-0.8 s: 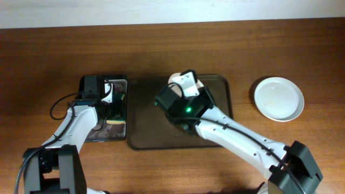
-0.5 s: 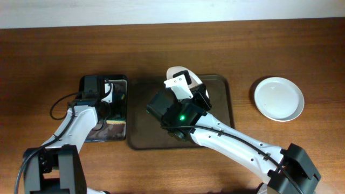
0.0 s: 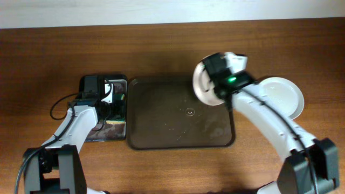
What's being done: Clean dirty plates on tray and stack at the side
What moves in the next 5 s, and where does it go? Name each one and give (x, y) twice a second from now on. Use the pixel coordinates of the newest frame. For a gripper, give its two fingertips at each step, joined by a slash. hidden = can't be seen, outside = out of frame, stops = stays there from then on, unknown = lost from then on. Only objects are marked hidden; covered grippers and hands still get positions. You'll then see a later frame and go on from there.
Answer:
pale pink plate: (210, 80) (281, 94) (279, 97) stops
robot's left gripper: (105, 113)/(124, 111) (115, 111)/(115, 111) (108, 109)/(108, 109) (101, 102)/(119, 100) (101, 134)/(126, 129) (91, 131)/(120, 129) (91, 132)/(120, 130) (91, 132)/(120, 130) (91, 132)/(120, 130) (91, 132)/(120, 130) (94, 135)/(122, 134)
robot's right gripper: (239, 83)/(239, 83) (300, 109)/(301, 110) (295, 106)/(300, 112) (236, 91)/(253, 93) (220, 123)/(244, 123) (231, 122)/(259, 120) (234, 125)/(262, 123) (250, 113)/(279, 112) (241, 118)/(267, 117) stops

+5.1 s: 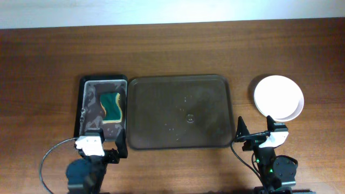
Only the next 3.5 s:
robot's left gripper: (95, 130)/(123, 130) (88, 123)/(117, 123) stops

